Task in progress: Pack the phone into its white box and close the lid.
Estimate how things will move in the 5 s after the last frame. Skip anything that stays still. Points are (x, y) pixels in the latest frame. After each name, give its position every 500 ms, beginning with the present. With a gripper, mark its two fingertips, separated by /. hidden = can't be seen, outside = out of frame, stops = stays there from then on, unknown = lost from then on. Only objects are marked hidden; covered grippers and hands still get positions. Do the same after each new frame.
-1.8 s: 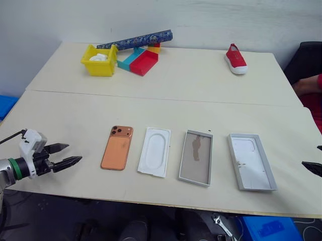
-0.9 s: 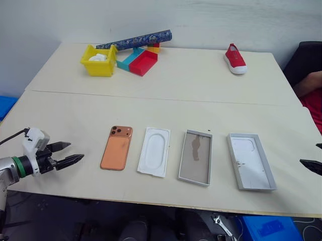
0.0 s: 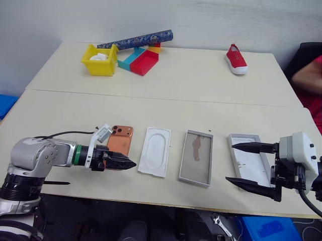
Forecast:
white insert tray: (154, 152) (154, 152) (158, 151) (162, 152) (161, 147) (158, 144) (170, 146) (185, 150) (191, 154) (197, 159) (199, 162)
white box base with grey inside: (196, 158) (196, 158) (199, 158) (198, 158) (196, 157) (196, 156) (195, 165) (197, 160) stops
left gripper: (133, 162)/(136, 165) (142, 165)/(139, 166) (149, 164)/(145, 165) (150, 163)/(148, 163) (145, 158)/(143, 159) (141, 156)/(139, 156) (152, 158)/(151, 158) (168, 161)/(167, 161) (177, 164)/(176, 164) (187, 167)/(185, 168) (185, 161)/(185, 163)
right gripper: (231, 146)/(225, 178) (224, 151)/(218, 183) (221, 153)/(215, 185) (222, 153)/(216, 184) (215, 159)/(209, 187) (203, 171)/(200, 184) (201, 190)/(201, 193) (199, 183)/(199, 197) (212, 176)/(209, 196) (225, 170)/(218, 195) (230, 161)/(219, 189)

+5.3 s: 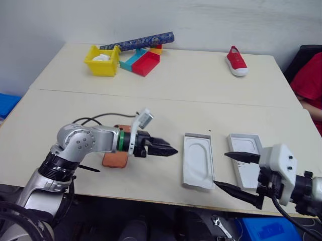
white insert tray: (198, 162) (203, 165) (202, 160) (201, 156) (200, 156) (200, 153) (201, 149) (201, 148) (201, 145) (200, 148) (200, 154)
white box base with grey inside: (198, 161) (203, 162) (202, 158) (201, 155) (200, 154) (200, 152) (201, 149) (201, 148) (201, 146) (200, 149) (200, 155)
white box lid with phone picture: (251, 163) (257, 165) (254, 164) (252, 162) stops
left gripper: (174, 149)/(178, 152) (166, 141)/(167, 165) (170, 141)/(171, 164) (174, 143)/(175, 167) (177, 149)/(176, 174) (176, 148)/(176, 172) (175, 145)/(175, 168) (175, 144)/(176, 167) (177, 144)/(177, 167) (177, 144)/(178, 168) (173, 143)/(173, 166)
right gripper: (224, 154)/(213, 181) (198, 154)/(197, 156) (198, 146)/(198, 148) (198, 145)/(198, 147) (200, 159)/(200, 161) (199, 149)/(198, 151) (196, 131)/(196, 133) (196, 130)/(196, 132) (198, 131)/(197, 133) (195, 156)/(195, 158) (195, 163)/(195, 165)

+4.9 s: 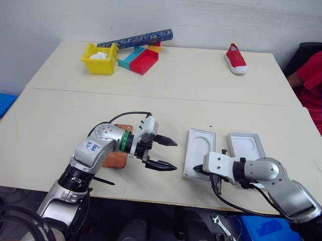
orange phone: (117, 147) (115, 147) (115, 146) (121, 146) (133, 147) (137, 147) (138, 147) (137, 147) (135, 147) (132, 147) (137, 146)
white box lid with phone picture: (251, 161) (248, 160) (249, 160) (252, 161) (254, 162) (254, 162) (254, 162) (252, 161) (248, 159) (243, 157) (248, 159)
left gripper: (178, 145)/(178, 169) (140, 137)/(144, 155) (105, 141)/(110, 148) (112, 151)/(112, 152) (132, 153)/(126, 155) (136, 149)/(128, 153) (135, 148)/(129, 153) (132, 148)/(126, 153) (125, 149)/(120, 153) (118, 150)/(113, 153) (132, 148)/(125, 151)
right gripper: (193, 168)/(193, 169) (192, 152)/(192, 154) (172, 151)/(172, 153) (151, 151)/(151, 153) (145, 151)/(145, 153) (149, 149)/(149, 151) (150, 148)/(150, 150) (150, 148)/(150, 149) (148, 148)/(148, 149) (146, 148)/(146, 150) (149, 148)/(149, 149)

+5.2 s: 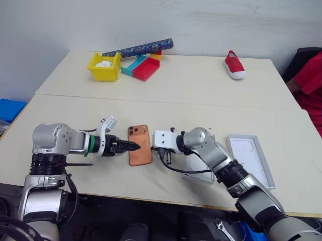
orange phone: (139, 146) (136, 144) (135, 141) (148, 141) (180, 151) (200, 152) (205, 152) (207, 155) stops
white insert tray: (199, 157) (198, 156) (197, 156) (201, 157) (205, 157) stops
white box base with grey inside: (199, 158) (198, 157) (197, 157) (201, 158) (205, 159) stops
white box lid with phone picture: (251, 161) (249, 161) (247, 160) (253, 162) (256, 164) stops
left gripper: (140, 147)/(131, 150) (144, 151)/(139, 154) (141, 152)/(138, 154) (150, 157)/(147, 158) (181, 167)/(176, 168) (201, 167)/(197, 168) (212, 166)/(203, 166) (221, 169)/(206, 167) (215, 164)/(201, 163) (201, 155)/(191, 156) (183, 138)/(179, 153)
right gripper: (151, 148)/(151, 149) (148, 147)/(148, 149) (149, 144)/(149, 146) (181, 140)/(178, 149) (233, 146)/(220, 167) (248, 147)/(228, 170) (248, 145)/(227, 167) (248, 146)/(226, 167) (247, 146)/(225, 166) (246, 146)/(224, 166) (247, 152)/(224, 163)

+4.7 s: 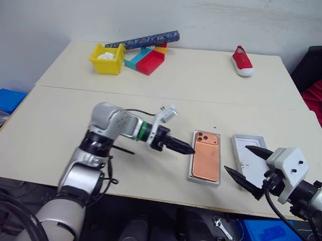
white box base with grey inside: (205, 158) (207, 159) (206, 159) (205, 158) (204, 158) (204, 158) (205, 158) (206, 159) (209, 159) (213, 160) (212, 160)
white box lid with phone picture: (256, 164) (258, 165) (233, 152) (208, 139) (184, 133) (180, 140) (187, 146) (201, 154) (207, 156) (213, 158) (212, 158)
left gripper: (195, 152)/(187, 153) (176, 129)/(174, 153) (171, 129)/(170, 153) (167, 130)/(167, 153) (163, 130)/(164, 152) (169, 137)/(169, 145) (180, 142)/(180, 144) (193, 146)/(192, 147) (194, 148)/(193, 150) (198, 149)/(198, 151) (204, 145)/(203, 147)
right gripper: (245, 146)/(224, 166) (249, 156)/(225, 161) (226, 144)/(211, 148) (202, 131)/(196, 136) (179, 122)/(180, 126) (177, 130)/(178, 134) (191, 144)/(193, 149) (206, 166)/(210, 170) (208, 179)/(209, 181) (213, 182)/(213, 184) (221, 167)/(220, 169)

